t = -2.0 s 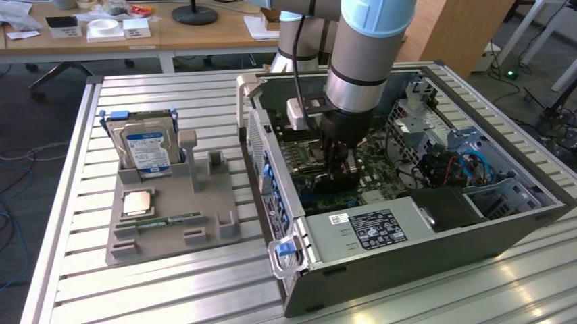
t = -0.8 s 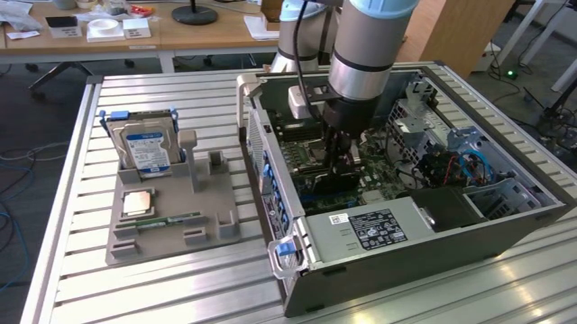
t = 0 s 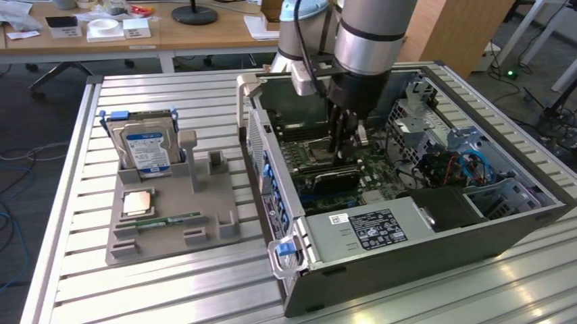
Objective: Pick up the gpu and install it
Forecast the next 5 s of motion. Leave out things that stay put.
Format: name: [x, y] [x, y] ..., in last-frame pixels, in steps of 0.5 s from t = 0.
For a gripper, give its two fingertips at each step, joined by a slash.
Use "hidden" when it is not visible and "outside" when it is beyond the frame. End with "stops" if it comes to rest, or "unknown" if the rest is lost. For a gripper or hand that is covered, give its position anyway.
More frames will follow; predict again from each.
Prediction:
robot gripper: [337, 162]/[333, 151] [341, 154]/[336, 143] [343, 148]/[337, 138] [343, 148]/[337, 138] [342, 148]/[337, 138] [341, 146]/[338, 140] [340, 145]/[339, 142] [340, 145]/[339, 144] [339, 148]/[338, 146] [338, 152]/[337, 150] [337, 155]/[336, 153]

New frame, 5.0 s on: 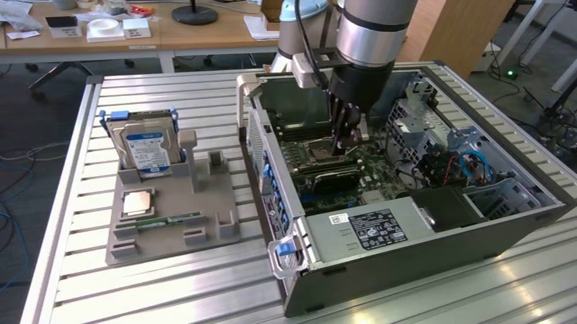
robot gripper: [337, 155]/[336, 153] [337, 154]/[336, 152] [336, 155]/[335, 153] [335, 158]/[334, 156] [334, 161]/[333, 159] [333, 164]/[332, 163] [332, 166]/[331, 164] [331, 167]/[330, 166] stops

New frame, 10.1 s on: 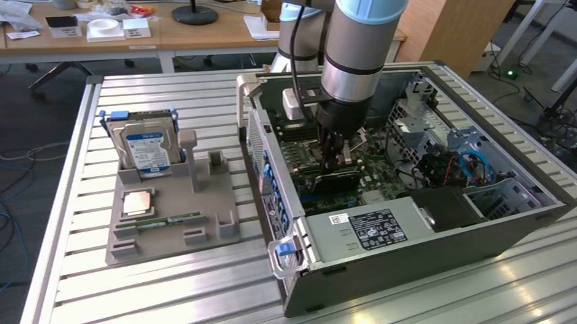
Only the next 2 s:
robot gripper: [327, 175]/[326, 173] [327, 173]/[326, 171] [328, 169]/[327, 167] [330, 163]/[329, 161] [331, 157]/[331, 155]

